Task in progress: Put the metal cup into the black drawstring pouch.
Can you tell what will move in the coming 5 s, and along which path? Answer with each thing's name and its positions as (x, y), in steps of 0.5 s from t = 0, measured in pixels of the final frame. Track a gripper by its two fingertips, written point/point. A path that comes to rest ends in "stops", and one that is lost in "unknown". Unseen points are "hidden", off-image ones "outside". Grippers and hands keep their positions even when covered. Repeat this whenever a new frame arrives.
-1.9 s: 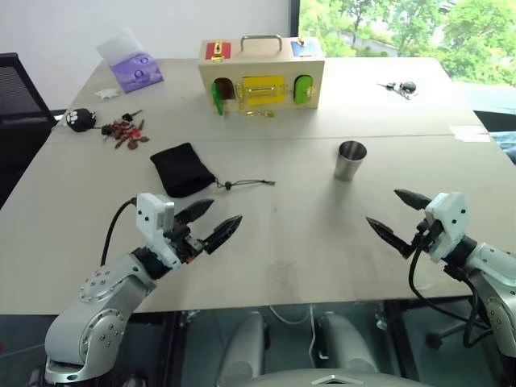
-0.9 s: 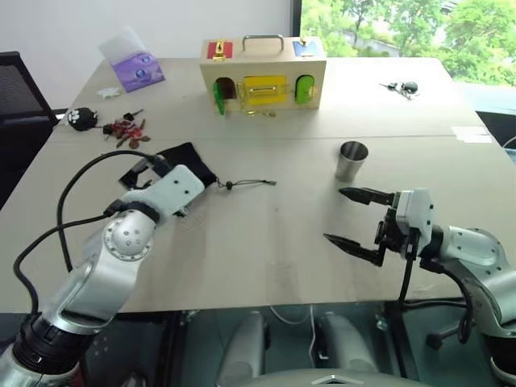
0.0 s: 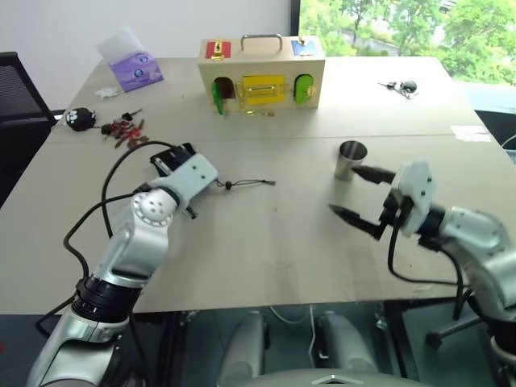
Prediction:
black drawstring pouch: (182, 170) (200, 176) (202, 178) (204, 180) (223, 187) (231, 191) (231, 187) (229, 178) (234, 173) (239, 168) (240, 167)
metal cup: (350, 160) (350, 160) (350, 160) (349, 162) (320, 194) (280, 202) (255, 200) (248, 207) hidden hidden hidden
left gripper: (185, 168)/(193, 175) (209, 178)/(212, 182) (209, 180)/(212, 184) (210, 181)/(212, 185) (232, 185)/(235, 190) (245, 189)/(248, 194) (243, 186)/(245, 191) (247, 185)/(249, 190) (255, 183)/(257, 187) (263, 181)/(265, 185) (263, 174)/(265, 179)
right gripper: (352, 168)/(328, 205) (376, 128)/(351, 157) (362, 142)/(356, 151) (357, 146)/(354, 152) (332, 178)/(330, 183) (296, 187)/(293, 192) (269, 190)/(267, 195) (259, 198)/(256, 203) (259, 187)/(257, 192) (260, 175)/(257, 180) (255, 173)/(252, 178)

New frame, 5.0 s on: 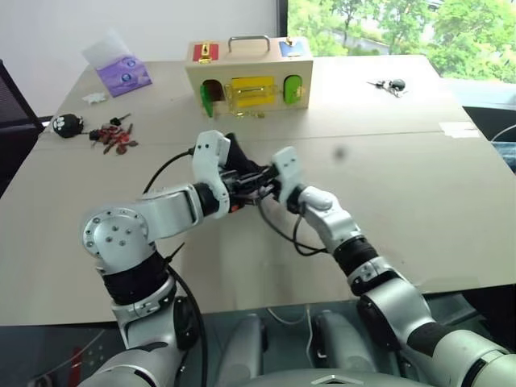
black drawstring pouch: (240, 167) (238, 170) (241, 173) (243, 182) (237, 188) (233, 188) (231, 190) (228, 193) (228, 193) (237, 189) (269, 177)
metal cup: hidden hidden (248, 175) (246, 188) (236, 200) (233, 199) (230, 201) (227, 203) (227, 203) (239, 195) hidden
left gripper: (263, 174)/(265, 179) (256, 160)/(259, 164) (235, 159)/(238, 163) (233, 172)/(236, 176) (230, 185)/(233, 189) (225, 185)/(228, 189) (220, 189)/(223, 193) (216, 193)/(218, 198) (216, 193)/(218, 198) (226, 188)/(229, 192) (252, 146)/(265, 157)
right gripper: (255, 173)/(252, 178) (253, 155)/(244, 173) (279, 150)/(263, 182) (286, 153)/(268, 184) (264, 163)/(252, 191) (266, 186)/(262, 192) (273, 190)/(268, 209) (278, 193)/(270, 224) (254, 203)/(251, 211) (288, 162)/(286, 166) (307, 107)/(304, 112)

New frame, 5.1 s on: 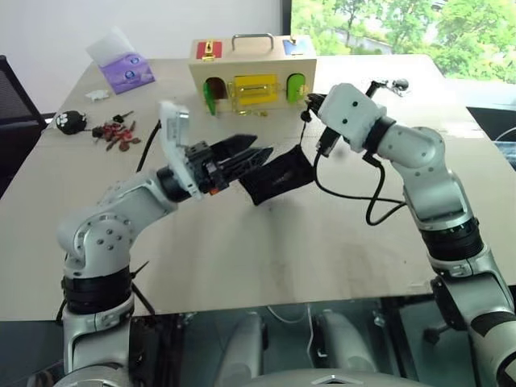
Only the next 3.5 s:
black drawstring pouch: (277, 174) (280, 174) (289, 173) (302, 172) (308, 174) (302, 170) (304, 178) (324, 191)
left gripper: (257, 136)/(273, 148) (286, 128)/(304, 140) (298, 130)/(312, 139) (306, 141)/(313, 148) (310, 152)/(315, 156) (296, 151)/(306, 157) (269, 179)/(295, 197) (228, 200)/(255, 217)
right gripper: (309, 96)/(306, 102) (308, 89)/(306, 96) (330, 85)/(328, 91) (364, 77)/(362, 82) (385, 93)/(383, 98) (396, 123)/(389, 131) (416, 177)/(393, 197) (407, 200)/(381, 226)

